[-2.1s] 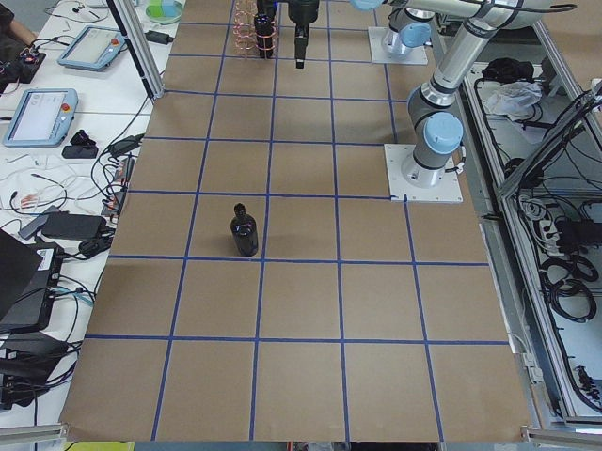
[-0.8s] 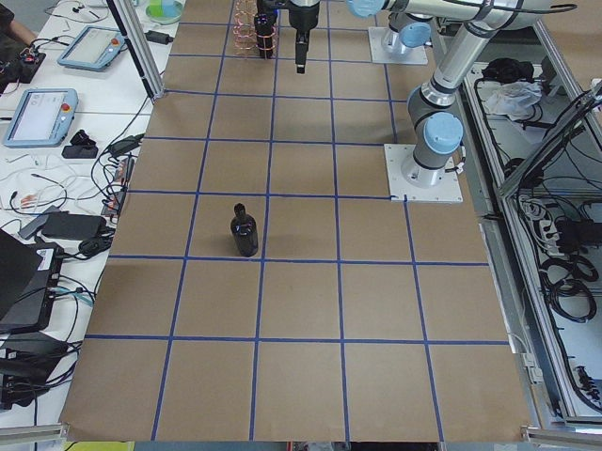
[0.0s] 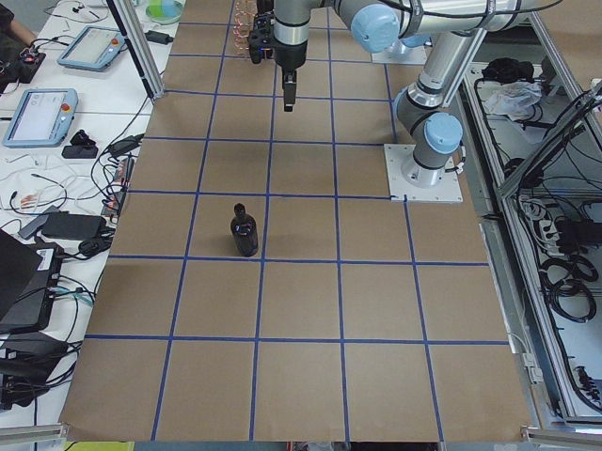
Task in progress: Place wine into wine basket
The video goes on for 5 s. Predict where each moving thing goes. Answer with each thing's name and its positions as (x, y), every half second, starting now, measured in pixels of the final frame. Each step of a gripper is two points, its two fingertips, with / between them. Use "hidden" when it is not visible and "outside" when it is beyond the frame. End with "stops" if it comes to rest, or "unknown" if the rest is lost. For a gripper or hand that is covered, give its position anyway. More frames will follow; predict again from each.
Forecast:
dark wine bottle: (245, 232) (245, 232) (245, 232) (245, 232) (245, 232) (245, 232) (245, 232) (245, 232) (242, 222) (239, 208) (237, 177)
robot's left gripper: (287, 114)/(286, 92) (269, 165)/(270, 139) (251, 210)/(253, 181) (243, 223)/(242, 193) (242, 222)/(239, 194) (241, 229)/(240, 200) (241, 231)/(240, 203) (241, 228)/(241, 210) (241, 224)/(241, 214) (238, 210)/(238, 200) (235, 161)/(235, 152)

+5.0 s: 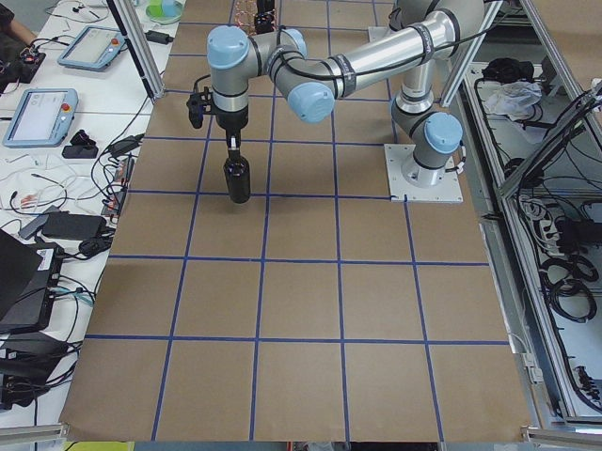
dark wine bottle: (237, 176) (252, 147) (267, 118) (282, 96) (293, 97) (304, 98) (309, 99) (312, 99) stops
robot's left gripper: (236, 160)/(235, 151) (247, 112)/(246, 104) (264, 86)/(263, 79) (283, 77)/(283, 70) (301, 82)/(301, 76) (306, 81)/(306, 75) (308, 81)/(307, 75) (310, 82)/(310, 76) (310, 83)/(310, 71) (311, 76)/(310, 60) (292, 66)/(289, 48)

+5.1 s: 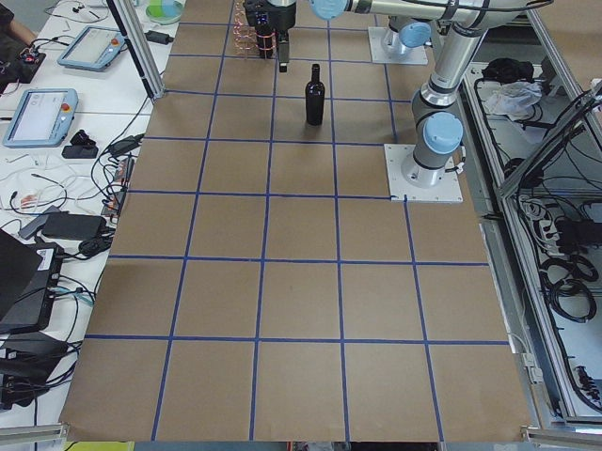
dark wine bottle: (315, 99) (315, 99) (316, 99) (316, 99) (316, 99) (316, 99) (316, 99) (316, 99) (314, 97) (312, 85) (308, 56)
robot's left gripper: (284, 72)/(281, 54) (271, 89)/(269, 70) (271, 92)/(268, 72) (270, 92)/(268, 72) (269, 90)/(267, 69) (268, 82)/(266, 59) (268, 83)/(267, 60) (264, 76)/(264, 53) (268, 79)/(268, 58) (275, 80)/(275, 62) (288, 66)/(289, 47)
robot's right gripper: outside outside outside (294, 29)/(297, 16) (308, 55)/(309, 40) (317, 72)/(316, 56) (320, 79)/(319, 65) (320, 77)/(319, 71) (319, 77)/(319, 71) (315, 66)/(315, 60) (312, 35)/(311, 30)

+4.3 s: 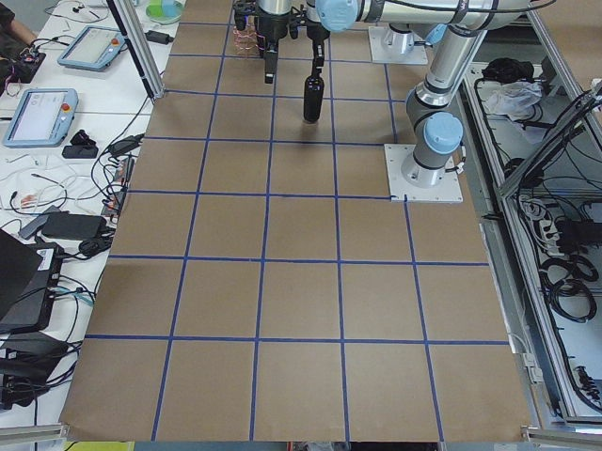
dark wine bottle: (313, 96) (309, 67) (306, 38) (302, 16) (300, 2) hidden hidden hidden hidden hidden hidden
robot's left gripper: (269, 83)/(269, 64) (286, 69)/(286, 51) (290, 68)/(291, 48) (284, 76)/(285, 56) (283, 77)/(282, 57) (284, 79)/(283, 59) (283, 79)/(282, 59) (285, 81)/(284, 61) (283, 78)/(283, 58) (284, 77)/(284, 57) (287, 79)/(287, 60)
robot's right gripper: (317, 72)/(317, 66) (313, 49)/(312, 43) (309, 11)/(307, 6) outside outside outside outside outside stops

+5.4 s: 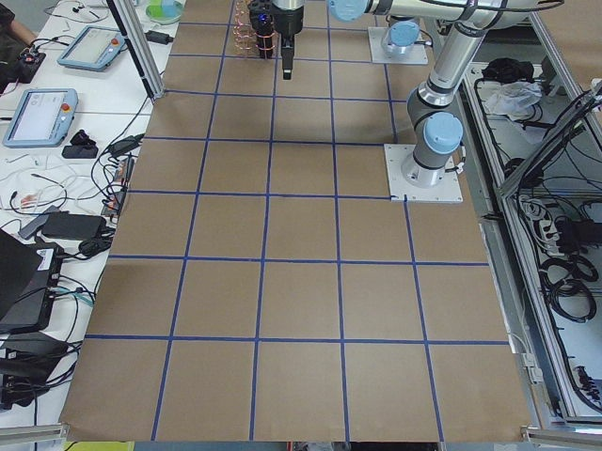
dark wine bottle: (265, 9) (265, 15) (265, 19) stops

